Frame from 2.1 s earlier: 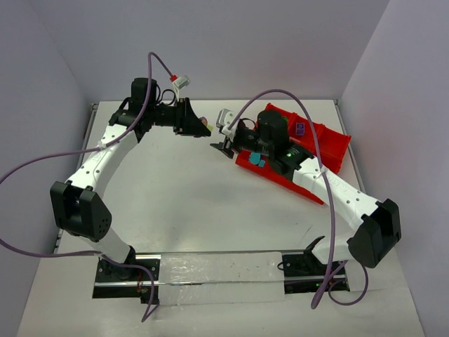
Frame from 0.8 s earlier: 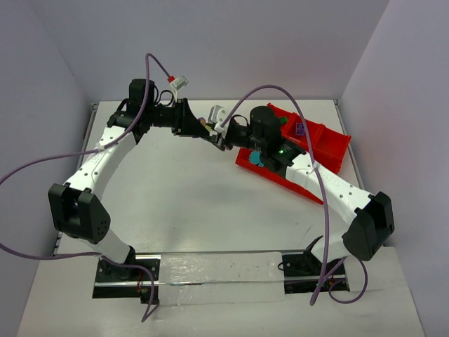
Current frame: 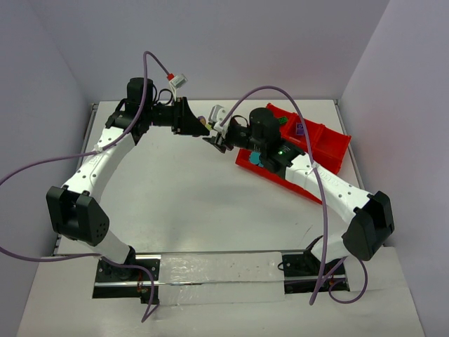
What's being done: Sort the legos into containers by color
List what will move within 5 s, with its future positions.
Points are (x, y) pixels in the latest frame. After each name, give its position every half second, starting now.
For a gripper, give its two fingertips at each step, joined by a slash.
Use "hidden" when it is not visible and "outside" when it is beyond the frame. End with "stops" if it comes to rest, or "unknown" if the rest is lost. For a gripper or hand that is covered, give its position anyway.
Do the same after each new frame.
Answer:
lime green lego brick: (208, 127) (208, 127) (208, 127) (208, 127) (208, 127) (208, 127) (208, 127) (245, 131) (293, 157) (291, 159) (290, 161)
purple lego with orange face: (201, 121) (201, 121) (201, 121) (201, 121) (201, 121) (202, 121) (202, 120) (194, 118) (204, 122) (208, 124) (213, 128)
robot's left gripper: (207, 132)/(209, 132) (207, 132)/(209, 132) (207, 132)/(209, 132) (207, 132)/(209, 132) (204, 131)/(211, 131) (199, 128)/(204, 128) (200, 128)/(202, 127) (193, 125)/(195, 123) (202, 128)/(205, 127) (207, 132)/(212, 131) (209, 133)/(214, 133)
robot's right gripper: (203, 138)/(208, 124) (202, 138)/(208, 124) (202, 138)/(208, 122) (203, 135)/(207, 125) (203, 134)/(206, 125) (204, 133)/(208, 124) (205, 132)/(209, 123) (236, 137)/(242, 130) (284, 145)/(292, 146) (279, 156)/(297, 159) (249, 141)/(264, 136)

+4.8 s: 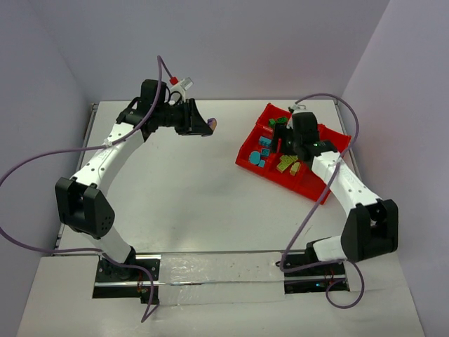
purple lego with orange face: (210, 126) (217, 132) (215, 132) (212, 131) (213, 132) (214, 134) (215, 135) (220, 124) (226, 112) (276, 132) (302, 131)
robot's left gripper: (207, 132)/(212, 131) (213, 138)/(217, 137) (210, 140)/(213, 141) (209, 137)/(212, 140) (210, 138)/(212, 140) (211, 139)/(214, 142) (212, 140)/(214, 143) (206, 134)/(215, 142) (182, 119)/(196, 125) (178, 117)/(194, 120) (179, 119)/(195, 120)
robot's right gripper: (270, 146)/(287, 147) (227, 132)/(236, 123) (221, 132)/(223, 126) (219, 137)/(218, 132) (216, 136)/(213, 132) (214, 133)/(212, 130) (214, 133)/(212, 131) (216, 133)/(214, 131) (228, 107)/(230, 105) (279, 129)/(288, 129) (305, 122)/(313, 124)

